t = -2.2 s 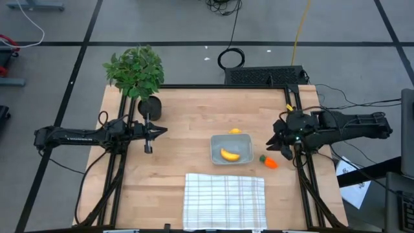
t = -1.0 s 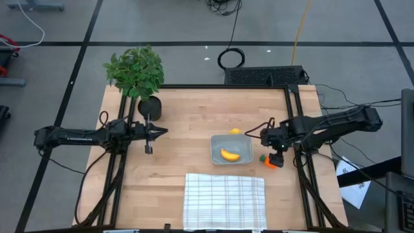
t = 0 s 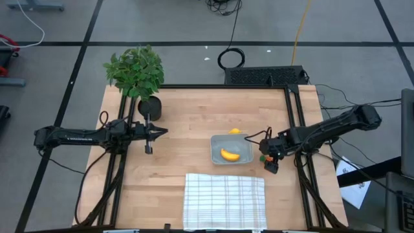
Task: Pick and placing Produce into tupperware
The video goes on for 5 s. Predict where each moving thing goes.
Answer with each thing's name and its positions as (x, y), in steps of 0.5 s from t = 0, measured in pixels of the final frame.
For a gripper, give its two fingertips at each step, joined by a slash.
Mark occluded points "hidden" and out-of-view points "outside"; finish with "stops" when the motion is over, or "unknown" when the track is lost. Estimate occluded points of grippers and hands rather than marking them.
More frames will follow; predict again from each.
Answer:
orange toy carrot: (268, 162) (268, 162) (268, 162) (268, 161) (268, 159) (267, 156) (266, 154) (262, 151) (253, 146) (241, 140) (238, 147)
robot's right gripper: (265, 167)/(269, 157) (265, 168)/(269, 159) (266, 167)/(269, 159) (266, 166)/(268, 161) (265, 163)/(267, 157) (266, 160)/(268, 154) (266, 159)/(267, 153) (263, 155)/(263, 149) (252, 149)/(252, 143) (241, 144)/(241, 138) (238, 150)/(237, 144)

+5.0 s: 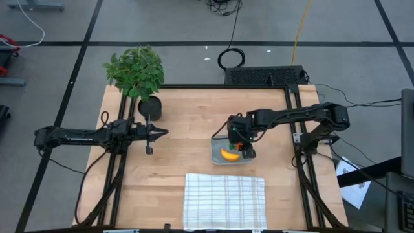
orange toy carrot: (238, 147) (237, 146) (237, 148) (235, 149) (235, 150) (234, 151) (233, 152) (232, 154) stops
robot's right gripper: (238, 150)/(237, 144) (236, 150)/(237, 145) (236, 151)/(237, 146) (235, 152)/(235, 147) (235, 153)/(235, 147) (234, 155)/(234, 148) (234, 158)/(234, 150) (235, 158)/(234, 150) (233, 158)/(232, 149) (233, 154)/(233, 145) (235, 147)/(235, 143)

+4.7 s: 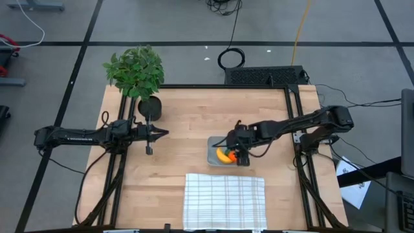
robot's right gripper: (233, 152)/(233, 144) (238, 144)/(238, 144) (243, 139)/(243, 139) (248, 136)/(248, 136) (252, 132)/(252, 132) (257, 134)/(257, 134) (263, 131)/(263, 131) (263, 134)/(263, 134) (261, 138)/(261, 138) stops

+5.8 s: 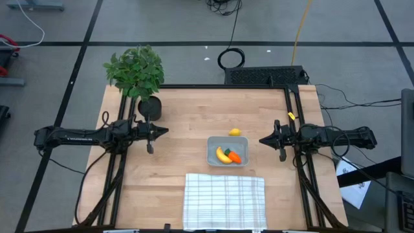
robot's left gripper: (169, 130)/(169, 131) (168, 126)/(168, 127) (167, 122)/(168, 123) (184, 114)/(185, 115) (203, 106)/(203, 107) (204, 107)/(204, 108) (203, 107)/(204, 108) (203, 107)/(204, 108) (203, 107)/(204, 109) (208, 114)/(208, 115) (213, 107)/(213, 108)

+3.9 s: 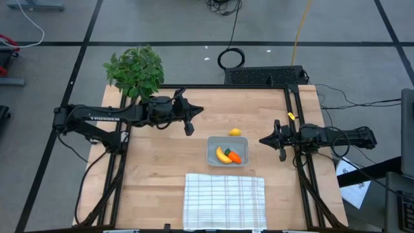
robot's left gripper: (203, 107)/(204, 109) (206, 113)/(207, 114) (213, 107)/(214, 108) (214, 107)/(214, 109) (211, 104)/(213, 110) (213, 102)/(214, 112) (225, 102)/(225, 111) (223, 111)/(222, 120) (222, 119)/(221, 127) (225, 126)/(222, 134) (228, 127)/(225, 135)

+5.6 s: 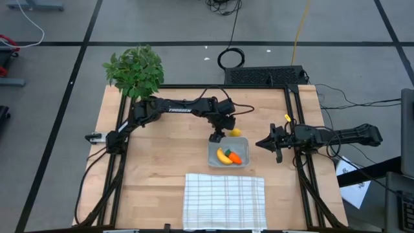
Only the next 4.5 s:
robot's left gripper: (229, 130)/(226, 137) (228, 128)/(227, 134) (228, 129)/(227, 133) (228, 129)/(227, 133) (230, 127)/(230, 131) (230, 125)/(229, 130) (227, 120)/(226, 124) (226, 103)/(225, 107) (224, 91)/(223, 95) (227, 107)/(226, 110)
robot's right gripper: (256, 144)/(256, 144) (256, 145)/(256, 145) (256, 145)/(256, 145) (256, 145)/(256, 145) (256, 145)/(256, 145) (256, 145)/(256, 145) (256, 145)/(256, 145) (256, 133)/(256, 133) (264, 111)/(264, 111) (275, 100)/(275, 100)

